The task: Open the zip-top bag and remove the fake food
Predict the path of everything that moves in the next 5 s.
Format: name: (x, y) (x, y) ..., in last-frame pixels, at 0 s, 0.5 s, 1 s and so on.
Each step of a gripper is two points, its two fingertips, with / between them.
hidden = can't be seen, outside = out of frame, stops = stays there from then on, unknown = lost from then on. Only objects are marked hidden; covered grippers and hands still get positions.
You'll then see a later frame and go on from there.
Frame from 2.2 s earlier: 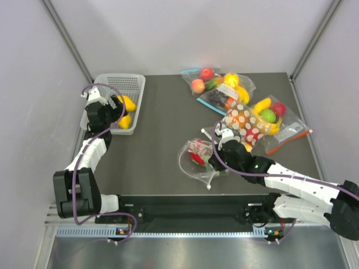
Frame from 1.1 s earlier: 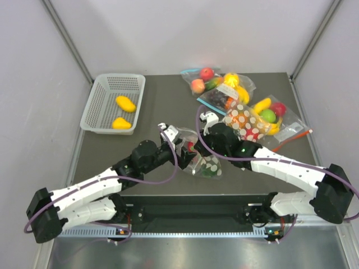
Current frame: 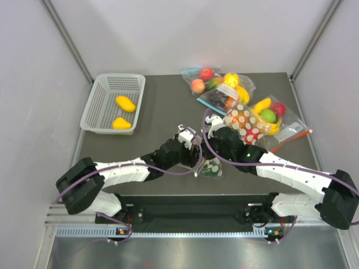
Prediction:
clear polka-dot zip-top bag: (199, 155) (199, 155) (199, 156) (200, 156) (201, 156) (203, 155) (202, 156) (198, 155) (190, 153) (183, 150) (179, 151)
red toy dragon fruit: (196, 149) (196, 149) (196, 148) (197, 148) (200, 147) (201, 147) (200, 147) (195, 147) (188, 148) (181, 145) (179, 145)
dark green toy avocado: (210, 169) (210, 169) (210, 169) (210, 169) (213, 168) (215, 167) (214, 165) (208, 165) (200, 163) (194, 158) (192, 157)
robot's left gripper: (189, 147)/(200, 155) (194, 146)/(196, 147) (193, 142)/(193, 142) (196, 151)/(197, 152) (199, 156)/(204, 159) (201, 156)/(207, 160) (201, 156)/(201, 156) (194, 153)/(194, 153) (185, 145)/(185, 145) stops
robot's right gripper: (196, 149)/(196, 149) (196, 150)/(196, 150) (196, 152)/(196, 152) (199, 152)/(199, 152) (200, 151)/(200, 151) (204, 150)/(204, 150) (202, 152)/(202, 152) (203, 151)/(203, 151) (199, 156)/(209, 151) (197, 164)/(206, 157) (194, 160)/(198, 155)

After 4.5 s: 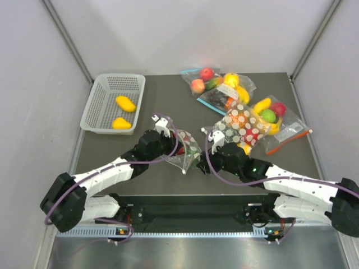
clear polka-dot zip-top bag: (183, 150) (180, 151) (179, 149) (183, 146) (183, 145) (179, 145) (176, 145) (175, 145) (178, 144) (181, 145) (184, 144)
red toy dragon fruit: (181, 145) (179, 145) (178, 144) (179, 144) (178, 143) (175, 143) (172, 143) (171, 143) (173, 144) (176, 145) (179, 143)
robot's left gripper: (183, 143)/(183, 143) (183, 144)/(183, 144) (179, 141)/(179, 141) (179, 145)/(179, 145) (177, 143)/(177, 143) (174, 142)/(174, 142) (174, 141)/(174, 141) (173, 140)/(173, 140) (172, 141)/(172, 141) (176, 143)/(176, 143) (179, 136)/(179, 136)
robot's right gripper: (197, 164)/(206, 157) (194, 160)/(198, 155) (199, 160)/(199, 160) (207, 150)/(207, 150) (208, 149)/(208, 149) (196, 149)/(206, 143) (180, 160)/(188, 152) (175, 155)/(183, 149) (190, 147)/(190, 147) (199, 147)/(199, 147) (203, 151)/(203, 151)

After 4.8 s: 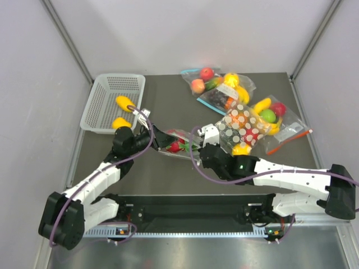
clear polka-dot zip-top bag: (182, 145) (187, 142) (190, 138) (191, 135) (191, 135) (191, 136) (191, 136) (188, 139) (183, 136) (176, 134) (171, 137)
red toy dragon fruit: (178, 144) (182, 142) (187, 140) (187, 132) (179, 119) (147, 101) (121, 100) hidden hidden (114, 101) (114, 101)
oblong yellow toy mango: (126, 104) (126, 104) (126, 104) (126, 104) (126, 104) (126, 104) (127, 104) (129, 100) (131, 96) stops
robot's left gripper: (177, 137)/(177, 137) (182, 136)/(182, 136) (192, 138)/(192, 138) (195, 131)/(195, 131) (185, 117)/(185, 117) (150, 85)/(150, 85) (114, 84)/(114, 84) (102, 93)/(117, 85) (136, 99)/(155, 101) (144, 133)/(159, 132) (155, 140)/(155, 140)
robot's right gripper: (203, 151)/(203, 151) (203, 146)/(203, 146) (200, 141)/(200, 141) (199, 141)/(199, 141) (201, 141)/(201, 141) (203, 143)/(203, 143) (204, 143)/(204, 143) (204, 144)/(204, 144) (195, 143)/(195, 143) (183, 138)/(183, 138) (175, 144)/(187, 137)

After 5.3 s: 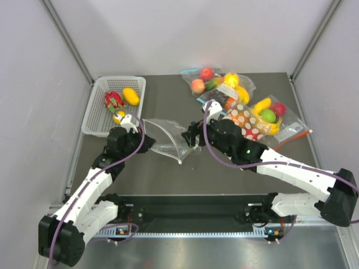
clear polka-dot zip-top bag: (171, 140) (177, 142) (179, 144) (181, 145) (184, 145) (185, 147) (185, 146) (185, 145) (187, 146) stops
robot's left gripper: (155, 140)/(155, 140) (158, 143)/(158, 143) (160, 146)/(160, 146) (160, 147)/(160, 147) (160, 146)/(160, 146) (164, 138)/(174, 141) (147, 144)/(162, 146) (154, 142)/(163, 146) (167, 141)/(172, 143) (169, 148)/(175, 152) (169, 150)/(176, 155)
robot's right gripper: (182, 133)/(197, 126) (181, 132)/(193, 126) (181, 143)/(185, 140) (188, 145)/(188, 145) (192, 134)/(192, 134) (191, 142)/(191, 142) (192, 139)/(192, 139) stops

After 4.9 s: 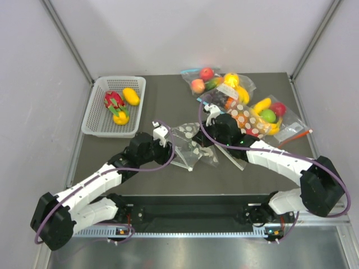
clear polka-dot zip-top bag: (190, 146) (187, 149) (189, 151) (196, 152) (201, 152) (203, 151) (204, 151) (208, 154) (207, 153) (205, 153) (203, 154)
dark green toy avocado: hidden hidden hidden hidden hidden hidden hidden (199, 149) (195, 149) (189, 142) (166, 112)
robot's left gripper: (169, 150)/(176, 155) (171, 145)/(181, 152) (180, 146)/(189, 154) (188, 151)/(197, 160) (194, 149)/(203, 158) (197, 147)/(207, 156) (201, 147)/(208, 155) (194, 150)/(202, 159) (188, 151)/(195, 161) (187, 148)/(195, 158) (157, 108)/(169, 111)
robot's right gripper: (193, 138)/(193, 138) (190, 140)/(190, 140) (191, 147)/(191, 147) (198, 147)/(198, 147) (205, 148)/(205, 148) (207, 147)/(207, 147) (208, 147)/(208, 147) (211, 149)/(211, 149) (213, 146)/(213, 146) stops

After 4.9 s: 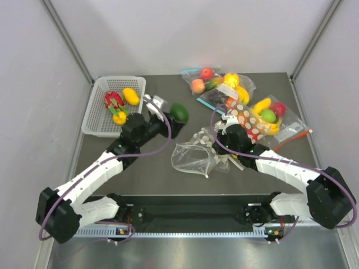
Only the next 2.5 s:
dark green toy avocado: (179, 113) (111, 108) (110, 119) (109, 123) (107, 120) (108, 119)
robot's left gripper: (173, 115)/(184, 122) (103, 113)/(116, 108) (98, 124)/(113, 115) (97, 123)/(114, 114) (92, 111)/(111, 102) (93, 116)/(113, 109)
robot's right gripper: (213, 145)/(213, 145) (214, 144)/(214, 144) (215, 142)/(215, 142) (211, 144)/(220, 143) (213, 131)/(232, 127) (235, 122)/(256, 120)

